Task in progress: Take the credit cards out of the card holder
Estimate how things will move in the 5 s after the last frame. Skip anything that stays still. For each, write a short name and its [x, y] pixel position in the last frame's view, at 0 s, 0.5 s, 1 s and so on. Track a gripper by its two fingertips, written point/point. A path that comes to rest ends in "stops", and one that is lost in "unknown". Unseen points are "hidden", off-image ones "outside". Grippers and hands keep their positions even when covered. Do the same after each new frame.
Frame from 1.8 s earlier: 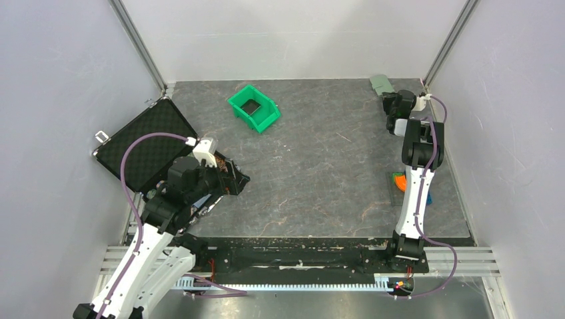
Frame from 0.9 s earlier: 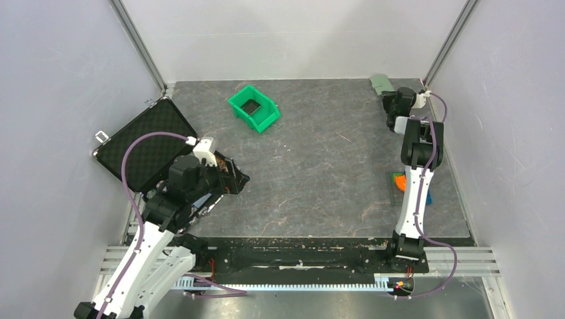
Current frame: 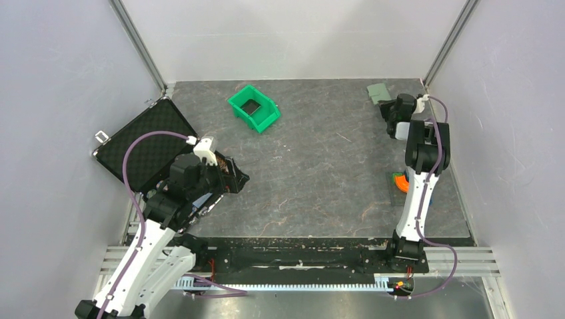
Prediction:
green card holder: [379, 93] [362, 110] [315, 159] [311, 170] [307, 180] [295, 188] [291, 190] stops
robot's left gripper: [226, 175]/[247, 176] [226, 175]/[247, 176] [228, 177]/[249, 177] [233, 178]/[254, 178] [245, 180]/[265, 180] [244, 182]/[264, 182] [238, 179]/[259, 180] [231, 177]/[252, 178] stops
robot's right gripper: [381, 102]/[381, 102] [363, 110]/[363, 110] [325, 161]/[325, 161] [318, 171]/[324, 167] [314, 169]/[325, 168] [292, 177]/[300, 173] [287, 172]/[296, 169] [290, 182]/[298, 181] [289, 187]/[296, 186] [295, 187]/[295, 187] [297, 187]/[297, 187]

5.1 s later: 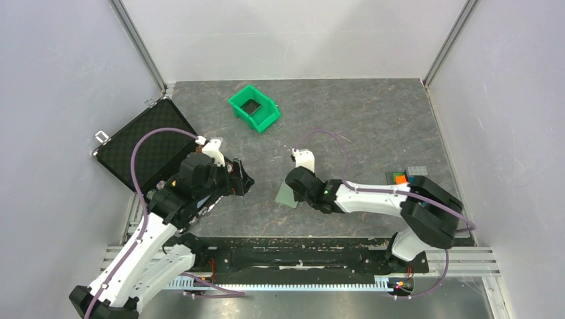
green card holder: [290, 192] [290, 196] [293, 199] [292, 200] [292, 203] [293, 203] [295, 203] [292, 203] stops
robot's left gripper: [231, 179]/[253, 180] [249, 190]/[268, 191] [272, 197]/[290, 200] [276, 196]/[293, 198] [276, 197]/[293, 200] [282, 200]/[282, 200] [282, 201]/[282, 201] [272, 207]/[276, 207] stops
robot's right gripper: [297, 187]/[297, 187] [298, 190]/[298, 190] [298, 188]/[298, 188] [300, 190]/[300, 190] [298, 190]/[298, 190] [310, 189]/[312, 189] [310, 190]/[319, 187] [304, 204]/[312, 202] [302, 208]/[309, 206] [295, 207]/[301, 206] [289, 209]/[293, 208]

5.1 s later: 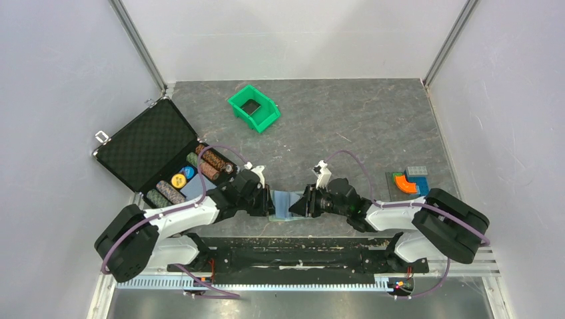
robot's right gripper: [289, 209]/[292, 208] [293, 210]/[296, 209] [294, 206]/[300, 204] [286, 202]/[293, 200] [283, 196]/[290, 194] [281, 201]/[289, 198] [282, 203]/[289, 201] [293, 200]/[301, 198] [297, 190]/[307, 187] [282, 202]/[291, 198] [282, 207]/[290, 203]

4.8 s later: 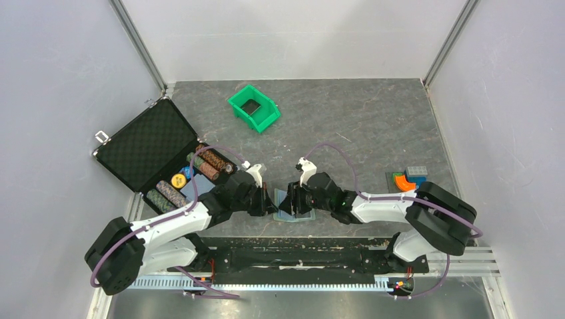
robot's left gripper: [278, 210]/[278, 210] [278, 209]/[278, 209] [278, 208]/[278, 208] [267, 207]/[275, 207] [276, 198]/[284, 198] [284, 205]/[290, 205] [284, 208]/[290, 208] [286, 207]/[292, 207] [286, 207]/[292, 207] [289, 208]/[289, 208] [287, 207]/[287, 207]
robot's right gripper: [280, 206]/[289, 202] [284, 205]/[293, 201] [297, 200]/[307, 196] [303, 197]/[312, 193] [300, 195]/[306, 193] [304, 202]/[309, 200] [305, 202]/[307, 201] stops

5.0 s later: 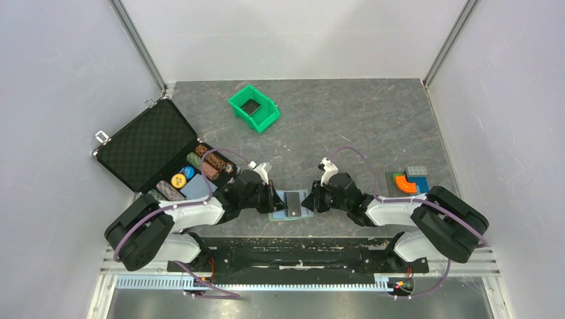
black credit card: [293, 204] [287, 203] [281, 203] [283, 205] [289, 209] [292, 205] [292, 192] [291, 183] [290, 178] [278, 165] [265, 151]
robot's left gripper: [287, 207]/[287, 207] [281, 207]/[281, 207] [275, 207]/[275, 207] [279, 207]/[279, 207] [284, 212]/[284, 212] [285, 212]/[285, 212] [271, 187]/[284, 192] [275, 183]/[285, 185] [281, 183]/[283, 182] [281, 183]/[281, 183] [265, 166]/[265, 166]
robot's right gripper: [303, 203]/[305, 202] [304, 202]/[306, 202] [306, 201]/[309, 200] [302, 192]/[306, 186] [298, 198]/[298, 193] [298, 199]/[298, 199] [299, 188]/[299, 188] [300, 168]/[300, 168] [301, 168]/[301, 168] [302, 170]/[302, 170] [306, 170]/[307, 171]

